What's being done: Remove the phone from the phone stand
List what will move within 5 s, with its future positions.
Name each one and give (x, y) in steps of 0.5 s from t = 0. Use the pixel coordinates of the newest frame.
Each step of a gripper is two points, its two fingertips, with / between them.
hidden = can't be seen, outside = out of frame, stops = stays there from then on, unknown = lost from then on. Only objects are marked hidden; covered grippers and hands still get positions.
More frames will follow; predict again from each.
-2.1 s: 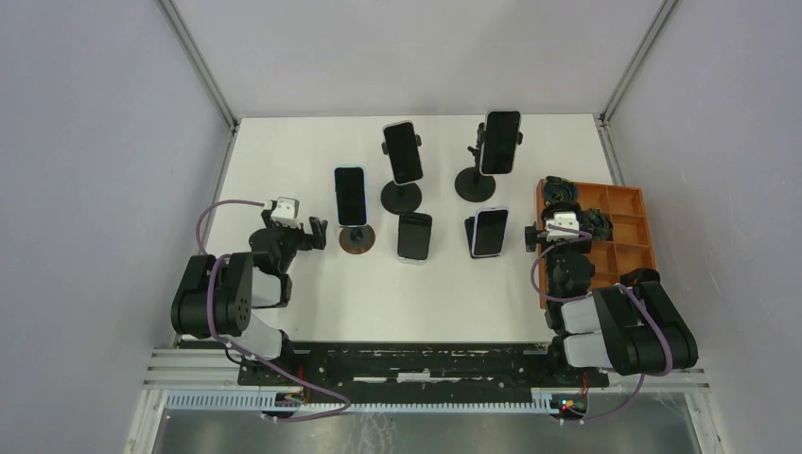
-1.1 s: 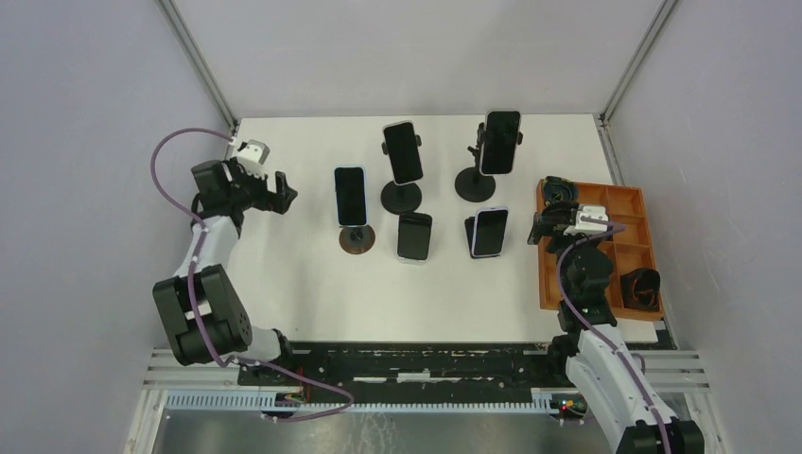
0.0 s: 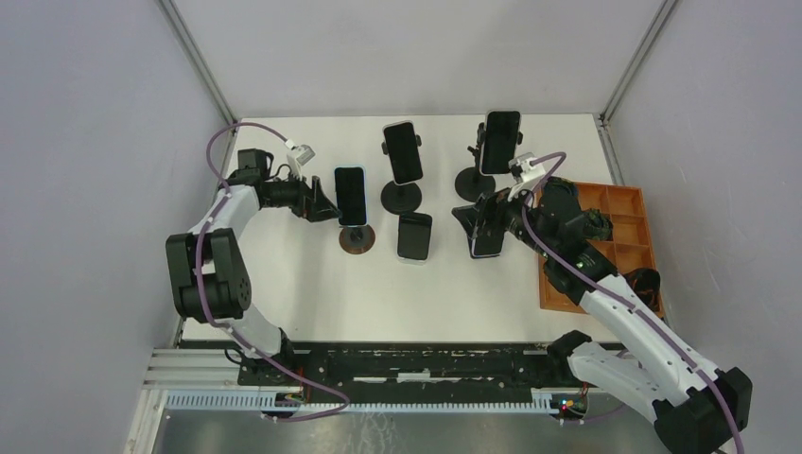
phone with light blue case: (351, 196) (351, 196) (349, 199) (347, 205) (350, 215) (358, 225) (374, 222) (374, 216) (362, 219) (355, 213) (354, 210)
grey stand with round wooden base: (355, 219) (355, 219) (352, 222) (348, 228) (351, 238) (358, 247) (370, 249) (362, 248) (350, 252) (344, 248) (343, 245)
robot's left gripper: (327, 205)/(342, 213) (342, 209)/(350, 214) (349, 215)/(350, 216) (343, 226)/(343, 227) (342, 233)/(342, 235) (349, 245)/(349, 247) (348, 227)/(348, 257) (349, 218)/(349, 254) (352, 227)/(350, 259) (353, 244)/(352, 257) (352, 252)/(352, 252)
robot's right gripper: (453, 210)/(482, 197) (425, 223)/(448, 206) (410, 226)/(429, 208) (386, 229)/(403, 209) (349, 246)/(361, 225) (349, 237)/(349, 234) (368, 229)/(369, 226) (364, 227)/(364, 224) (348, 232)/(347, 229) (342, 226)/(341, 223) (342, 221)/(341, 219)

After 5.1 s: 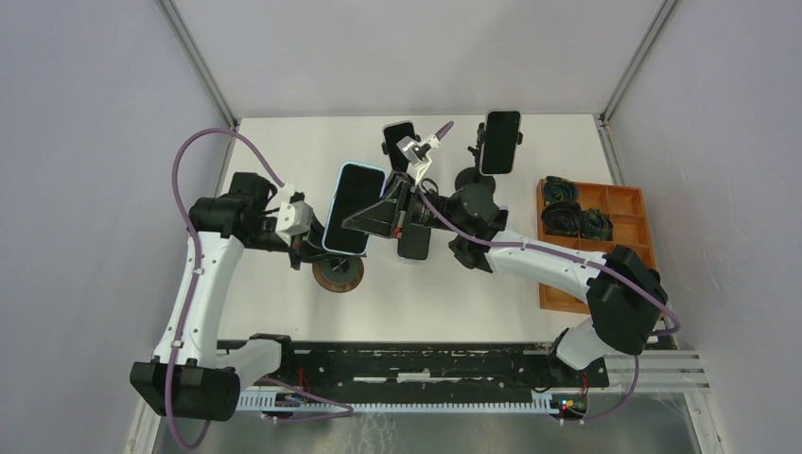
phone with light blue case: (353, 209) (367, 212) (375, 211) (385, 207) (371, 236) (335, 289) stops
grey stand with round wooden base: (343, 245) (343, 246) (343, 244) (331, 228) (309, 202) (300, 191) (299, 195) (301, 198) (317, 210) (335, 220) (349, 227)
robot's left gripper: (352, 252)/(352, 252) (352, 253)/(352, 253) (354, 250)/(354, 250) (331, 230)/(331, 230) (315, 205)/(315, 205) (304, 197)/(304, 197) (307, 206)/(307, 206) (308, 207)/(308, 207) (316, 211)/(316, 211) (336, 221)/(336, 230) (334, 208)/(336, 237)
robot's right gripper: (342, 220)/(342, 218) (354, 204)/(354, 200) (368, 197)/(369, 194) (394, 181)/(395, 179) (349, 247)/(351, 245) (316, 288)/(318, 287) (317, 290)/(337, 285) (323, 253)/(350, 243) (333, 195)/(352, 182) (330, 197)/(330, 197) (340, 207)/(340, 207)

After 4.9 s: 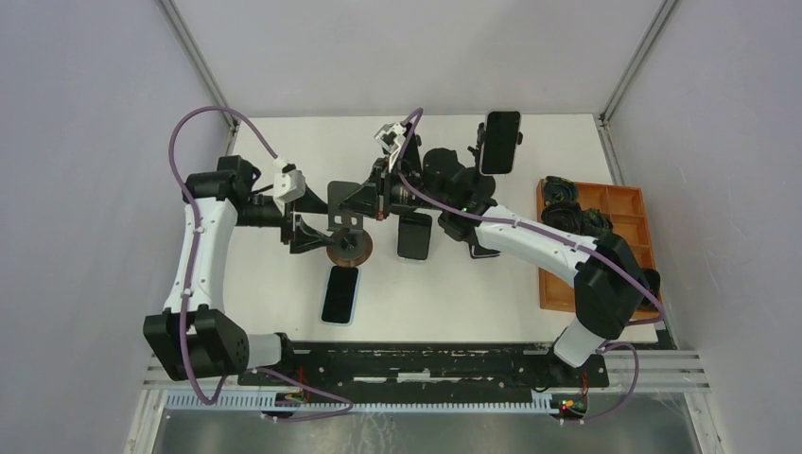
grey stand with round wooden base: (348, 225) (351, 234) (353, 240) (356, 235) (346, 219) (341, 212) stops
robot's left gripper: (334, 212)/(336, 241) (337, 206)/(338, 222) (338, 208)/(338, 220) (341, 217)/(341, 217) (341, 199)/(341, 199) (338, 190)/(338, 191) (332, 178)/(333, 202) (319, 181)/(325, 202) (299, 199)/(321, 212) (320, 223)/(335, 242) (330, 231)/(338, 256)
robot's right gripper: (339, 204)/(339, 204) (338, 219)/(338, 219) (339, 225)/(339, 225) (340, 232)/(343, 222) (368, 224)/(384, 199) (399, 237)/(420, 215) (408, 245)/(434, 228) (408, 248)/(436, 234) (403, 245)/(426, 233) (404, 237)/(410, 234) (402, 243)/(404, 241)

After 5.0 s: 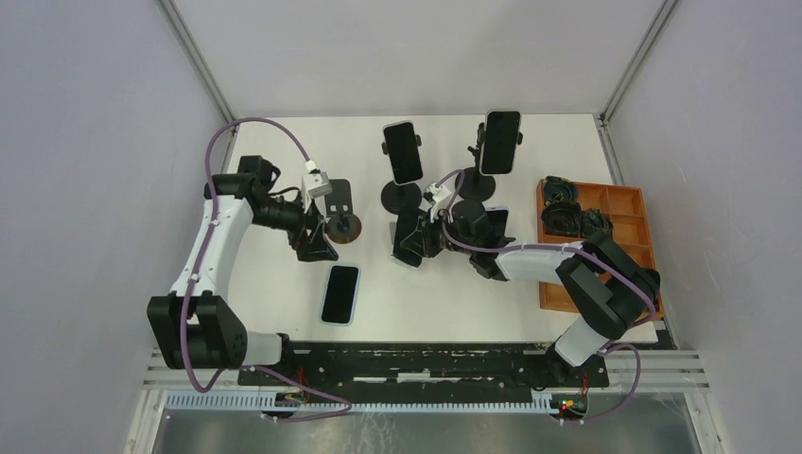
black phone: (410, 237) (389, 244) (368, 248) (359, 245) (365, 244) (382, 253) (391, 272) (386, 285) (387, 290) stops
silver phone stand: (406, 246) (378, 257) (352, 264) (341, 261) (335, 253) (335, 242) (335, 236) (331, 256) (330, 270) (330, 278) (332, 261)
robot's left gripper: (330, 231)/(338, 256) (337, 230)/(340, 261) (343, 228)/(341, 268) (346, 240)/(344, 256) (342, 244)/(342, 247) (340, 230)/(340, 233) (339, 225)/(339, 228) (340, 239)/(340, 242) (343, 245)/(343, 248) (338, 248)/(338, 251) (342, 212)/(342, 214)
robot's right gripper: (403, 242)/(405, 240) (370, 265)/(371, 263) (356, 260)/(355, 257) (345, 258)/(344, 255) (354, 250)/(353, 244) (376, 252)/(376, 250) (387, 274)/(387, 272) (382, 295)/(384, 294) (370, 288)/(390, 278) (383, 270)/(407, 253) (381, 261)/(401, 238)

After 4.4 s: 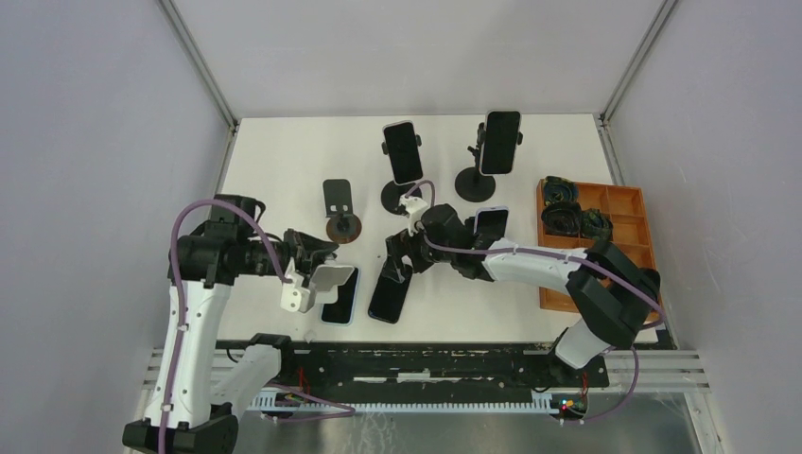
silver phone stand: (330, 281) (332, 263) (334, 245) (337, 235) (345, 246) (382, 241) stops
robot's left gripper: (338, 249)/(338, 252) (342, 215)/(342, 217) (348, 203)/(348, 205) (351, 211)/(351, 213) (352, 204)/(346, 228) (348, 193)/(337, 227) (336, 195)/(332, 236) (333, 204)/(334, 247) (333, 206)/(335, 248) (335, 193)/(343, 234) (336, 192)/(346, 231)
robot's right gripper: (383, 271)/(407, 255) (381, 261)/(402, 240) (381, 259)/(391, 220) (345, 248)/(348, 227) (348, 248)/(348, 248) (384, 237)/(384, 237) (387, 231)/(387, 231) (380, 228)/(380, 228) (377, 225)/(383, 209) (413, 216)/(433, 184) (480, 216)/(510, 203)

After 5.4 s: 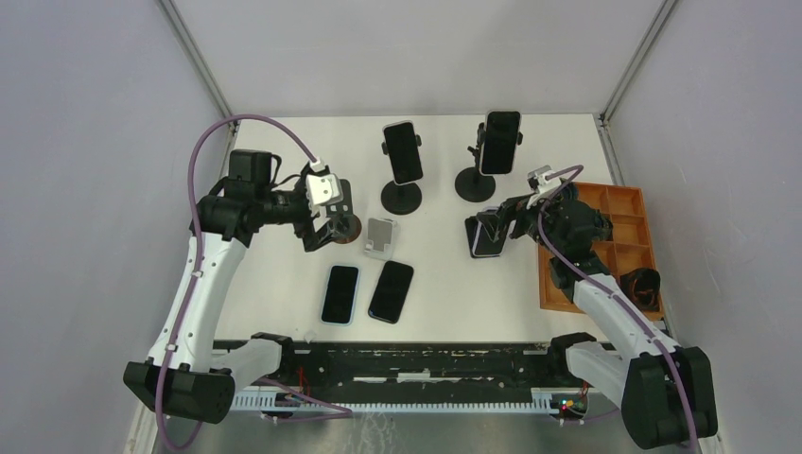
phone with lavender case: (489, 233) (489, 233) (490, 233) (484, 234) (477, 235) (458, 245) (417, 256) (386, 253) (378, 246) stops
black folding phone stand: (481, 237) (481, 237) (481, 237) (479, 239) (476, 241) (456, 252) (406, 264) (366, 264) (357, 262) (353, 262) (350, 265)
robot's left gripper: (335, 195)/(345, 234) (336, 195)/(345, 234) (336, 196)/(345, 235) (337, 200)/(346, 238) (337, 202)/(346, 240) (340, 203)/(348, 241) (350, 206)/(353, 246) (362, 216)/(361, 255) (362, 235)/(361, 242) (358, 235)/(358, 239) (355, 241)/(354, 245)
robot's right gripper: (478, 214)/(506, 201) (493, 204)/(521, 195) (483, 238)/(506, 234) (474, 236)/(493, 230) (468, 238)/(474, 236) (459, 245)/(465, 242) (405, 271)/(405, 264) (374, 263)/(371, 257) (368, 260)/(365, 254) (369, 251)/(366, 245) (379, 234)/(378, 231)

